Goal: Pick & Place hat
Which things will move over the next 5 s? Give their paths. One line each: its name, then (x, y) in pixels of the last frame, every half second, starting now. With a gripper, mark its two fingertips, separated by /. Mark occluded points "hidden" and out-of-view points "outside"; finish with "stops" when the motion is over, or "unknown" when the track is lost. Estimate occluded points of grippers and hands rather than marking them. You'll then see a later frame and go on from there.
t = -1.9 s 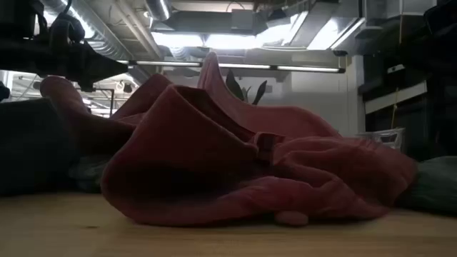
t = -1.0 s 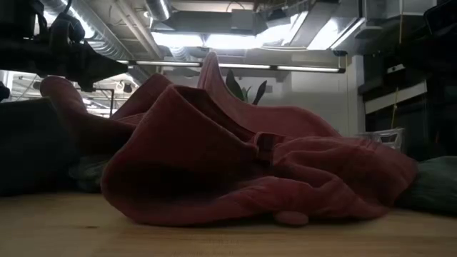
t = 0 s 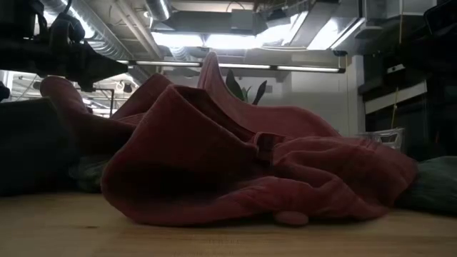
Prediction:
robot's right gripper: (395, 57)/(390, 59) (395, 57)/(390, 59) (395, 57)/(390, 59) (396, 58)/(391, 60) outside outside outside (347, 5)/(340, 9) (332, 70)/(310, 81) (285, 105)/(276, 114) (271, 123)/(270, 137)

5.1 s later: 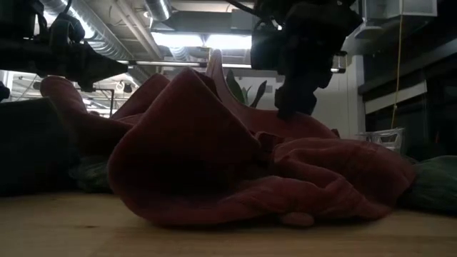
red baseball cap: (258, 151) (267, 164) (266, 121) (220, 32) (224, 62) (227, 92) (235, 99) (245, 90) stops
red baseball cap: hidden hidden hidden (257, 146) (260, 151) (263, 155) (266, 157) (269, 157) stops
red baseball cap: (114, 120) (114, 120) (120, 118) (114, 125) (110, 129) (105, 133) (100, 134) (94, 133) stops
green baseball cap: (143, 158) (146, 156) (150, 144) (154, 132) (151, 145) (148, 159) (143, 162) (137, 159) stops
robot's right gripper: (270, 123)/(269, 137) (269, 123)/(269, 124) (270, 60)/(270, 61) outside (241, 36)/(241, 36) (268, 94)/(268, 95) (308, 100)/(300, 107) (369, 48)/(338, 87) (311, 15)/(305, 53) (239, 44)/(254, 71) (217, 86)/(240, 100)

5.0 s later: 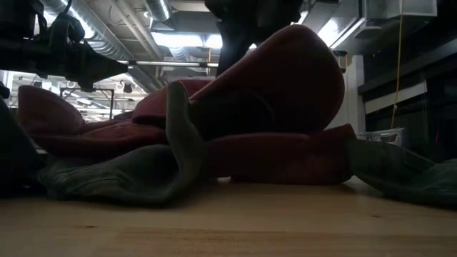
red baseball cap: (246, 89) (247, 89) (248, 90) (247, 89) (228, 90) (216, 71) (219, 59) (238, 45) (257, 38) (277, 43) (298, 49)
robot's right gripper: (217, 86)/(240, 100) (218, 95)/(243, 110) (211, 102)/(235, 117) (221, 108)/(226, 111) (207, 90)/(208, 90) (212, 50)/(212, 51) (218, 38)/(219, 39) (240, 21)/(240, 22) (258, 22)/(258, 23) (280, 28)/(280, 28) (301, 35)/(301, 36)

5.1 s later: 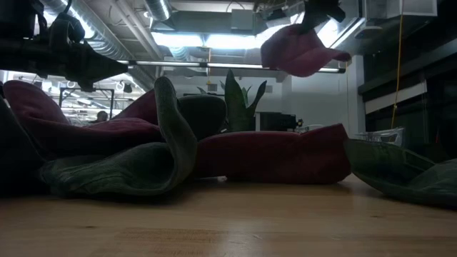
red baseball cap: (302, 51) (318, 62) (329, 66) (333, 75) (327, 91) (326, 104) (329, 114) (331, 123) (328, 132) stops
robot's right gripper: (303, 38)/(303, 38) (320, 49)/(320, 49) (335, 55)/(336, 55) (333, 61)/(333, 61) (328, 77)/(328, 77) (332, 87)/(333, 87) (336, 99)/(337, 99) (337, 106)/(339, 106) (334, 107)/(341, 107) (330, 101)/(337, 105) (333, 84)/(340, 90)

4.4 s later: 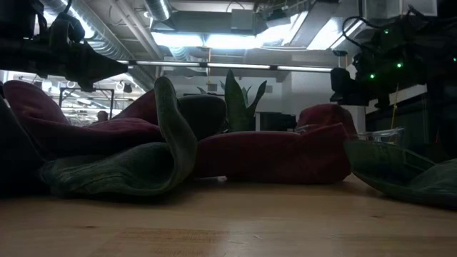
robot's right gripper: (330, 101)/(338, 105) (332, 89)/(339, 95) (337, 63)/(342, 73) (343, 56)/(344, 70) (350, 69)/(347, 83) (321, 118)/(324, 130) (307, 157)/(314, 162) (292, 163)/(311, 171) (286, 176)/(300, 182) (286, 176)/(287, 177) (297, 164)/(298, 164)

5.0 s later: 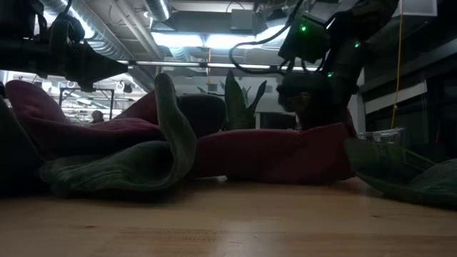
red baseball cap: (273, 154) (306, 137) (338, 120) (347, 115) (374, 114) (390, 123) (391, 137) (391, 143) stops
red baseball cap: (86, 128) (91, 130) (96, 131) stops
green baseball cap: (136, 150) (141, 146) (147, 143) stops
robot's right gripper: (297, 164)/(298, 164) (344, 131)/(345, 131) (332, 77)/(332, 77) (327, 62)/(327, 62) (357, 68)/(356, 68) (407, 87)/(396, 92) outside/(432, 71) outside outside/(416, 67) outside/(411, 89) outside/(412, 127)

